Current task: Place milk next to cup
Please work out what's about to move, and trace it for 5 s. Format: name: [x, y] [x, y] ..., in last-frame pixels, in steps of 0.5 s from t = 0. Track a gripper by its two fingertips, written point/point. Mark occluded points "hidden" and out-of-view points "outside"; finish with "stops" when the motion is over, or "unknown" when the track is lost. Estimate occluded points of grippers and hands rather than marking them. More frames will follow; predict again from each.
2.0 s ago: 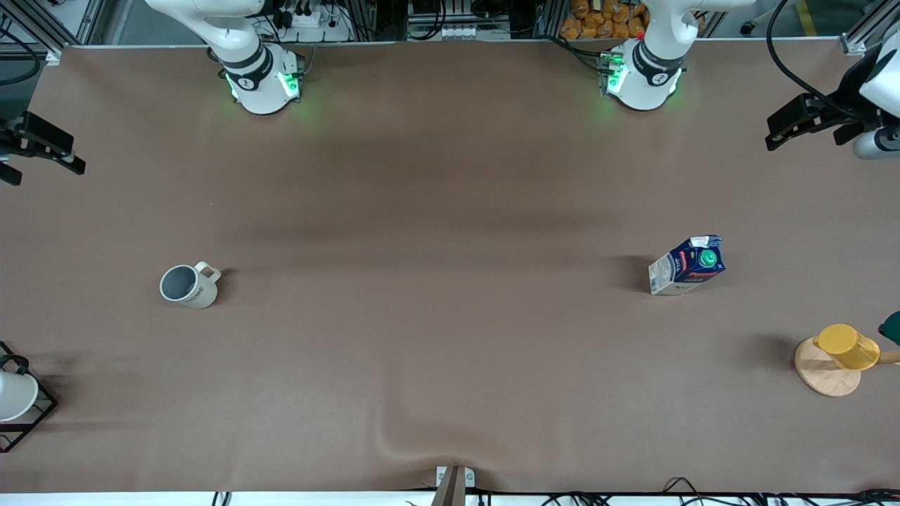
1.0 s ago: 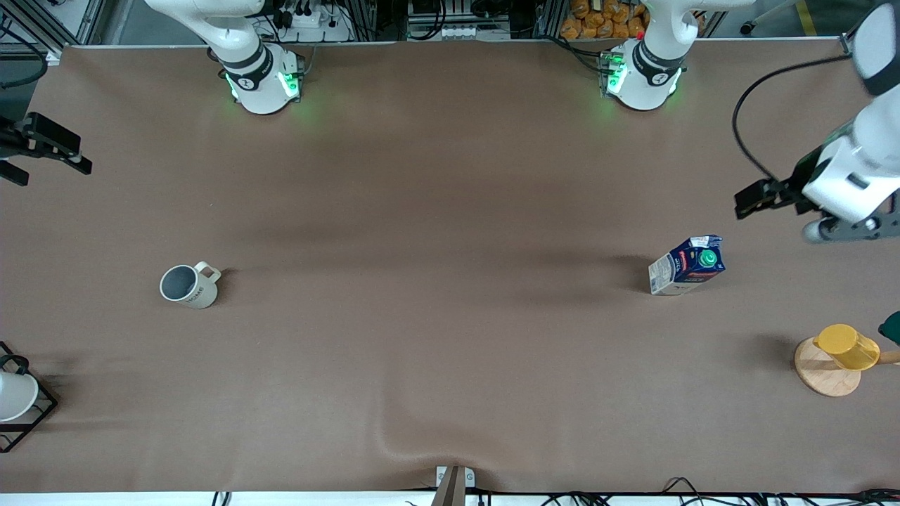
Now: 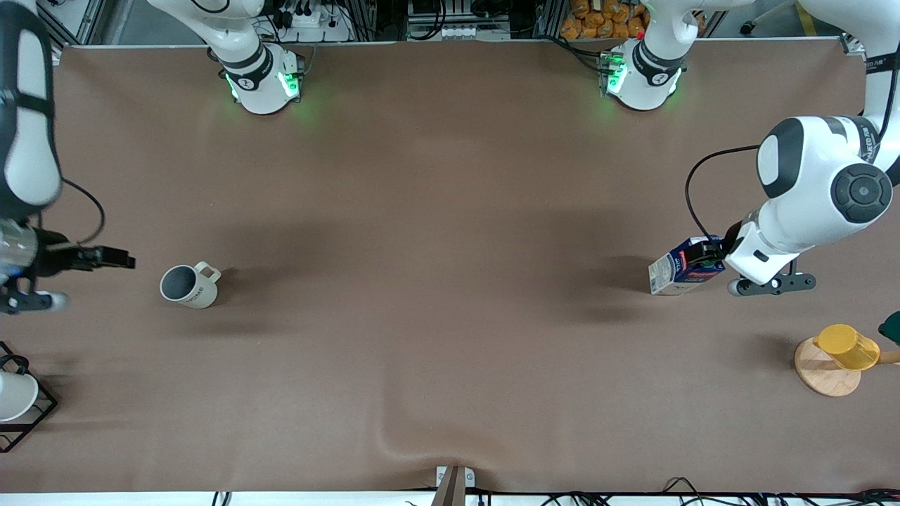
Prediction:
white cup: [190, 285] [190, 285] [194, 285] [198, 283] [217, 278] [299, 270] [364, 268] [426, 268] [460, 268] stops
blue and white milk carton: [686, 266] [686, 266] [686, 266] [686, 266] [686, 267] [686, 260] [671, 249] [653, 237] [629, 227] [597, 219] [567, 212]
robot's left gripper: [691, 261]/[734, 256] [689, 261]/[732, 256] [687, 259]/[728, 255] [687, 259]/[718, 256] [692, 260]/[711, 259] [697, 252]/[716, 251] [679, 234]/[700, 235] [669, 221]/[689, 222] [634, 209]/[655, 209] [606, 203]/[626, 202] [568, 197]/[587, 196]
robot's right gripper: [90, 264]/[130, 262] [126, 290]/[159, 285] [155, 293]/[179, 287] [169, 289]/[170, 289] [186, 282]/[187, 281] [269, 269]/[271, 270] [375, 239]/[377, 240] [436, 252]/[437, 253] [444, 256]/[445, 257] [435, 249]/[456, 263] [388, 247]/[423, 266]

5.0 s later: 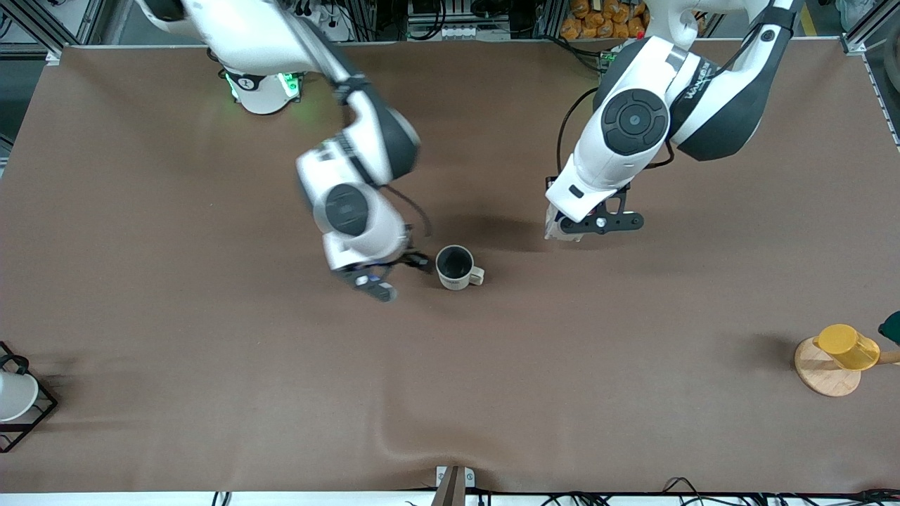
blue and white milk carton: [567, 212] [510, 209] [473, 210] [464, 215] [459, 217] stops
robot's left gripper: [568, 197]/[587, 196] [506, 193]/[525, 193] [466, 197]/[484, 198] [452, 202]/[469, 201] [455, 209]/[472, 208] [449, 213]/[475, 210] [473, 200]/[522, 193] [623, 194]/[677, 176] [728, 189]/[783, 173] [755, 184]/[811, 171] [765, 176]/[821, 162]
robot's right gripper: [388, 247]/[423, 266] [291, 259]/[332, 273] [209, 270]/[250, 275] [132, 263]/[177, 263] [30, 197]/[89, 191] [28, 218]/[83, 210] [38, 216]/[93, 209] [43, 210]/[99, 203] stops

